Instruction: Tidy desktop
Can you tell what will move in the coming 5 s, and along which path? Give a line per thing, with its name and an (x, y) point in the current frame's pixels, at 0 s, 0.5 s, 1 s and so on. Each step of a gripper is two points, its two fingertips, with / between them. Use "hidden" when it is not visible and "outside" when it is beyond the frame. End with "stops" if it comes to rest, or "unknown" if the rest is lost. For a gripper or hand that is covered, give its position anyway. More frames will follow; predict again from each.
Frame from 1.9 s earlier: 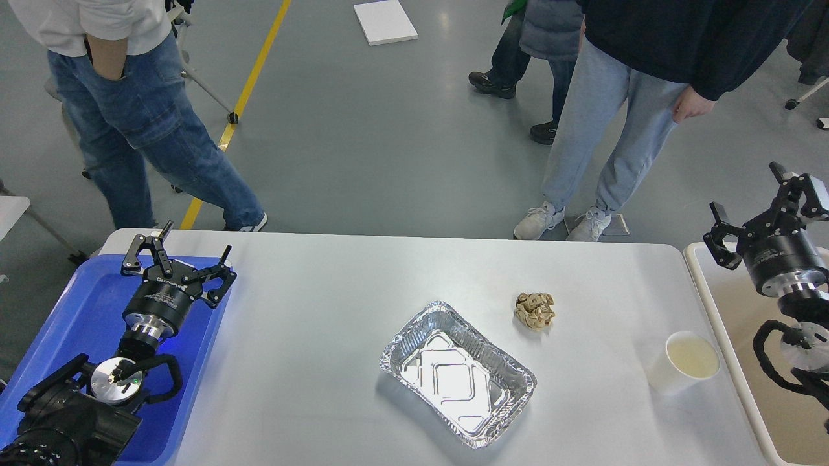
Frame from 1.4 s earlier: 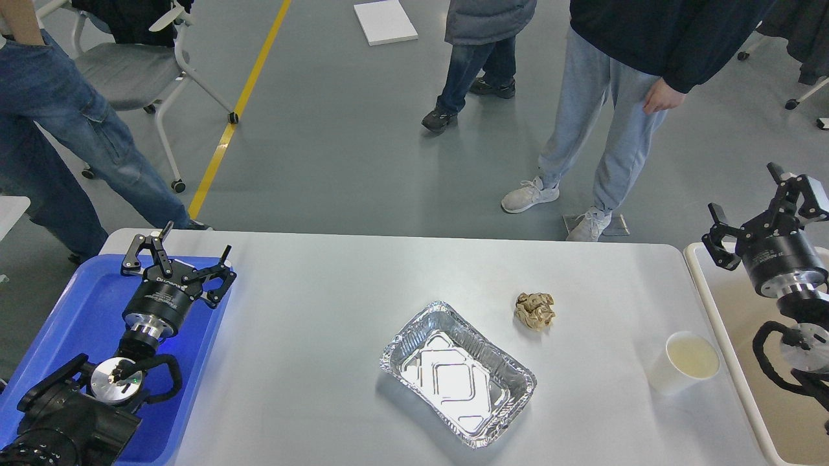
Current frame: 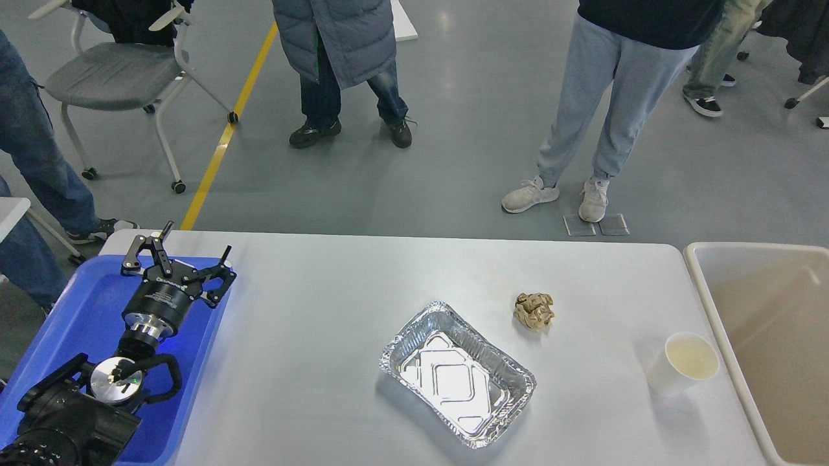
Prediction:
robot's right gripper: outside outside outside (824, 0)/outside (800, 93)/outside (698, 184)/(754, 187) (706, 209)/(763, 211) (709, 213)/(767, 214) (723, 245)/(781, 247) (721, 309)/(776, 312) (706, 333)/(758, 335)

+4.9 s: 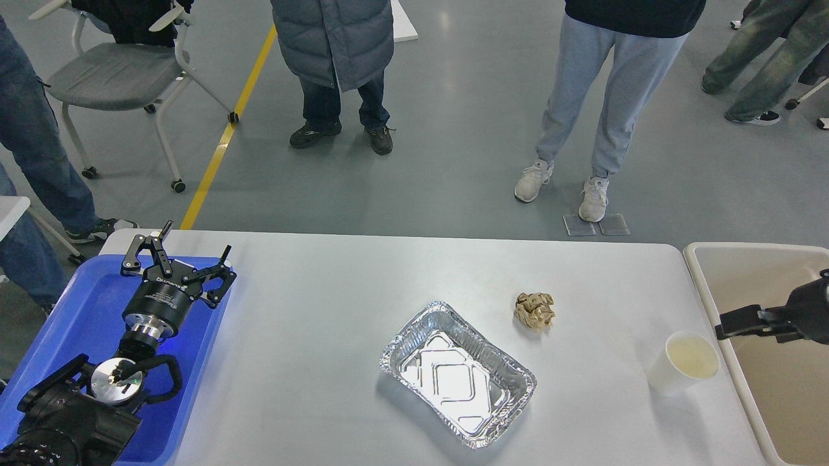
white paper cup: (684, 362) (684, 362) (684, 362) (686, 361) (689, 360) (688, 327) (702, 265) (733, 192) (754, 157) hidden hidden
robot's right gripper: (709, 328)/(762, 331) (687, 346)/(738, 348) (685, 353)/(734, 353) (691, 352)/(707, 352) (696, 355)/(696, 355) (688, 332)/(688, 332) (708, 258)/(708, 258) (741, 180)/(741, 180) (766, 152)/(766, 152) outside outside

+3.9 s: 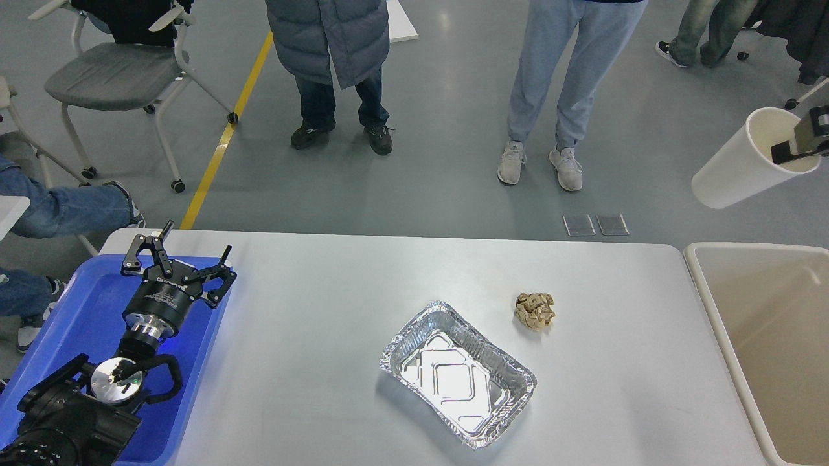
white paper cup: (754, 157) hidden hidden hidden hidden (795, 361) hidden hidden hidden hidden hidden
robot's right gripper: (762, 150)/(762, 150) outside outside outside outside (824, 331)/outside (813, 324)/outside outside outside (809, 85)/outside (752, 113)/(812, 133)

